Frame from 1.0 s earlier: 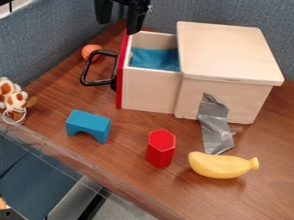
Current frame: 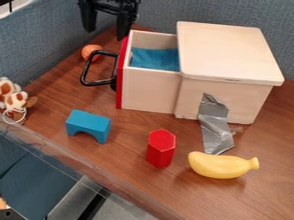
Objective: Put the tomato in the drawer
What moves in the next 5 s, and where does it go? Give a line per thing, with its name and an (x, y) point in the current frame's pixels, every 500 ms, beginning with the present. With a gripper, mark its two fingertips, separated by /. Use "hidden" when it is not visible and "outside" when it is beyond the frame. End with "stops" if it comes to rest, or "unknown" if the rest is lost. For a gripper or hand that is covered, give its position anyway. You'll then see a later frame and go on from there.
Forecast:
black robot gripper: (90, 31)/(121, 40) (92, 28)/(122, 38) (82, 23)/(113, 30) (72, 31)/(102, 38) (71, 44)/(101, 51) (72, 41)/(100, 48) (74, 41)/(102, 48) (74, 43)/(102, 49) (74, 45)/(102, 51) (75, 47)/(102, 53) (76, 50)/(100, 54)

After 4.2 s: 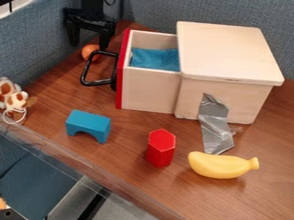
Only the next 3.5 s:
orange-red toy tomato: (92, 53) (91, 52) (91, 50) (90, 49) (97, 35) (108, 20) (130, 22) (154, 52)
black robot gripper: (74, 46)/(102, 52) (76, 48)/(101, 53) (77, 51)/(100, 55) (78, 53)/(98, 57) (85, 40)/(105, 44) (95, 25)/(116, 29) (116, 28)/(137, 33) (127, 40)/(153, 48)

